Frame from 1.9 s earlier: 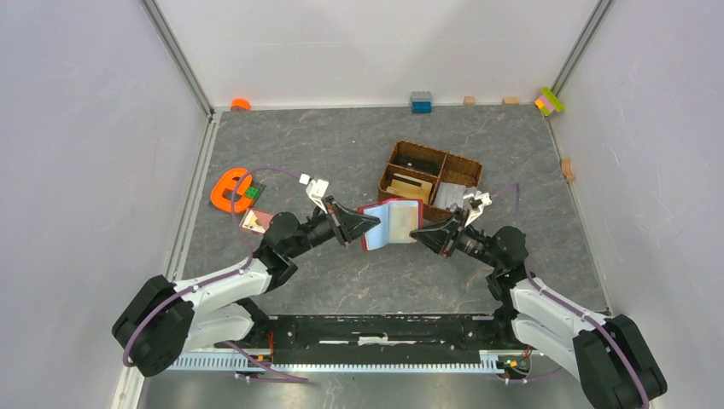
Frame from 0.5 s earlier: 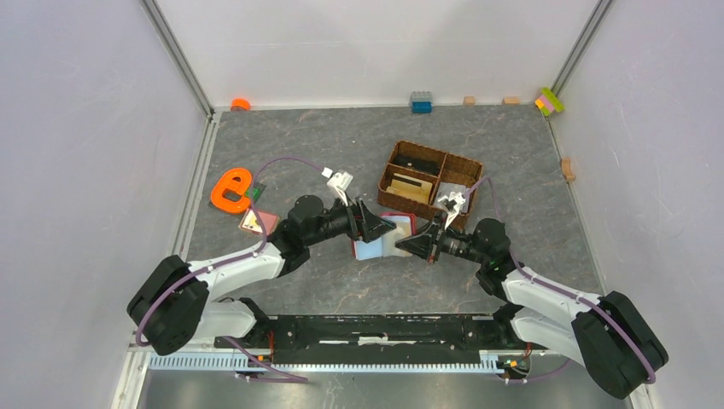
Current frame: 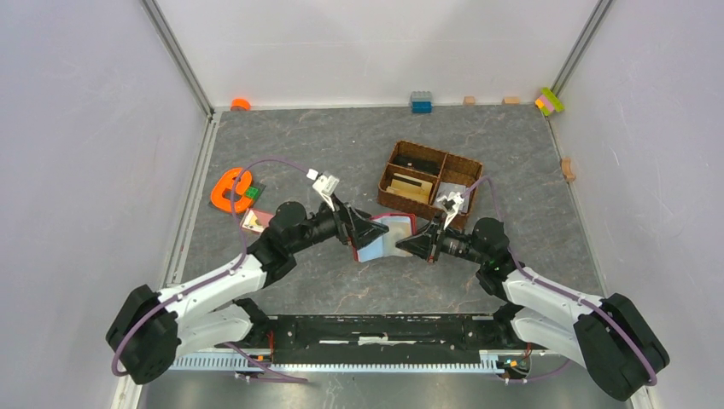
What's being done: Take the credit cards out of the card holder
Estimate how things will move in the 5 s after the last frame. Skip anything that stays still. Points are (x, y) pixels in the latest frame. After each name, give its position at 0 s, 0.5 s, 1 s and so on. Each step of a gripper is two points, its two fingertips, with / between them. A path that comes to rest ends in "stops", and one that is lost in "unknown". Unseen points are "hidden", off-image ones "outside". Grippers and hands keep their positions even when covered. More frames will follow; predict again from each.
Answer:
red card holder with clear sleeves: (385, 236) (401, 215) (406, 214) (404, 215) (401, 217) (393, 224) (391, 227) (386, 231) (378, 224) (378, 224) (385, 227)
robot's left gripper: (371, 215)/(387, 226) (338, 213)/(359, 218) (362, 216)/(376, 229) (364, 215)/(376, 231) (365, 221)/(378, 237) (373, 225)/(384, 240) (376, 228)/(382, 235) (378, 232)/(378, 232) (371, 226)/(371, 226) (372, 228)/(372, 228) (380, 230)/(380, 230)
robot's right gripper: (397, 242)/(397, 242) (413, 223)/(413, 222) (417, 222)/(417, 221) (412, 225)/(413, 225) (412, 226)/(413, 225) (405, 232)/(405, 232) (401, 235)/(401, 235) (398, 240)/(398, 239) (401, 237)/(403, 232) (400, 236)/(401, 234) (398, 240)/(400, 237)

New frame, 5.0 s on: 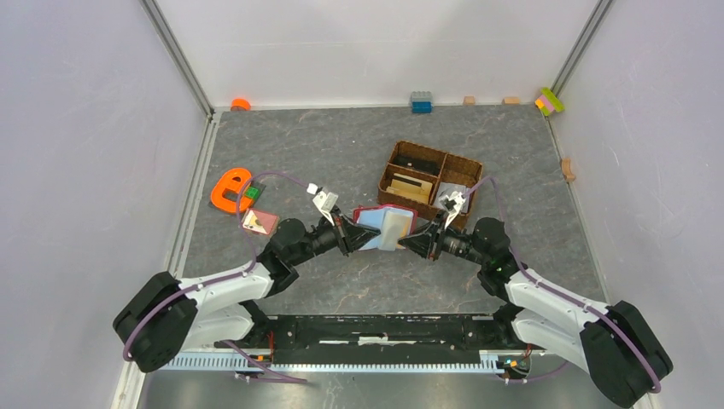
robot's left gripper: (380, 230)/(380, 230) (385, 232)/(386, 233) (381, 228)/(394, 239) (384, 229)/(386, 230) (375, 224)/(376, 224) (382, 225)/(383, 226) (360, 218)/(378, 223) (365, 222)/(381, 228) (385, 233)/(392, 237) (350, 221)/(361, 221) (368, 227)/(391, 238)

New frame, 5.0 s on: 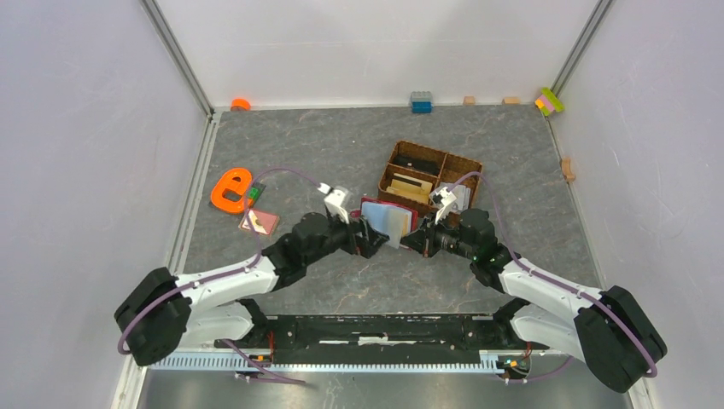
red card holder with clear sleeves: (388, 221) (386, 224) (386, 224) (390, 219) (395, 214) (399, 210) (394, 215) (389, 219) stops
robot's left gripper: (365, 226)/(387, 235) (383, 230)/(406, 248) (373, 226)/(393, 240) (355, 217)/(375, 226) (335, 217)/(361, 221) (344, 218)/(369, 224) (361, 223)/(382, 227) (363, 215)/(378, 220) (375, 221)/(383, 224) stops
robot's right gripper: (401, 239)/(401, 239) (400, 240)/(400, 240) (400, 240)/(400, 240) (398, 240)/(398, 240) (401, 235)/(401, 235) (410, 227)/(410, 227) (405, 232)/(405, 232) (402, 236)/(402, 236) (401, 237)/(401, 237) (402, 235)/(403, 233) (404, 235)/(408, 229)

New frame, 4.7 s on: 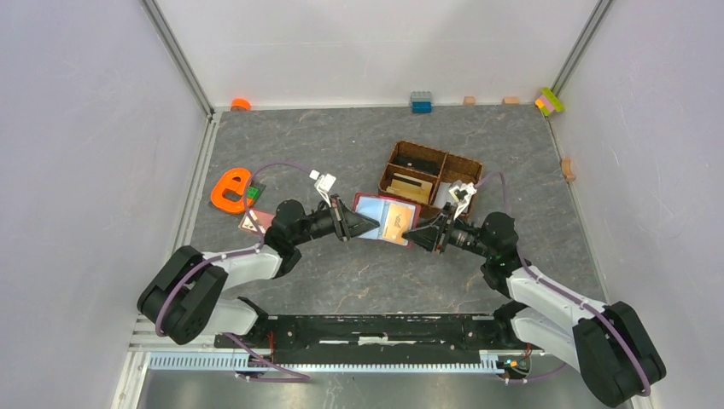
robot's left gripper: (378, 222)/(378, 222) (379, 223)/(380, 223) (382, 222)/(382, 222) (382, 224)/(382, 225) (382, 226)/(382, 226) (382, 226)/(382, 227) (379, 225)/(380, 226) (332, 212)/(350, 209) (374, 230)/(377, 232) (384, 229)/(388, 232) (384, 230)/(387, 232)

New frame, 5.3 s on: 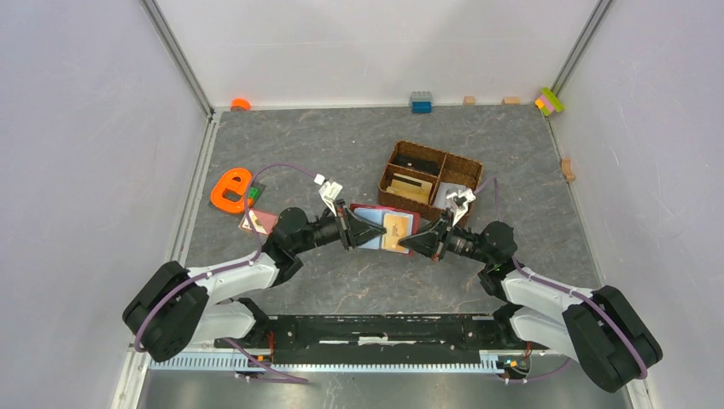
red card holder with clear sleeves: (384, 229) (388, 228) (391, 226) (393, 229) (395, 230) (398, 225) (396, 225) (392, 229) (392, 230) (393, 227) (391, 224)

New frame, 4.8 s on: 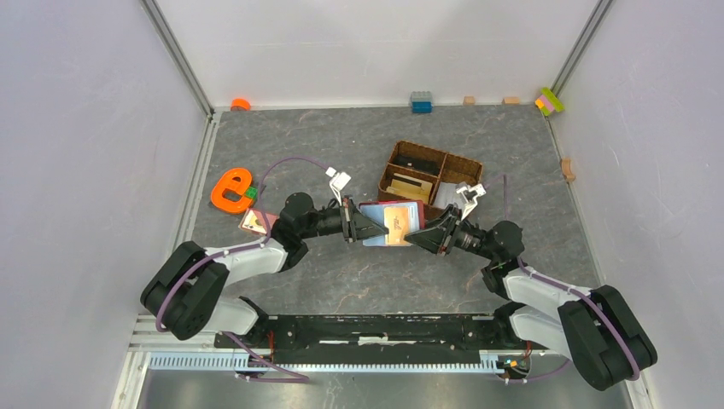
robot's left gripper: (388, 229)/(388, 229) (386, 229)/(386, 229) (387, 228)/(387, 228) (389, 230)/(389, 230) (387, 230)/(387, 230) (384, 226)/(384, 226) (385, 225)/(386, 226) (380, 221)/(382, 222) (378, 212)/(383, 213) (386, 219)/(389, 221) (395, 227)/(398, 229)

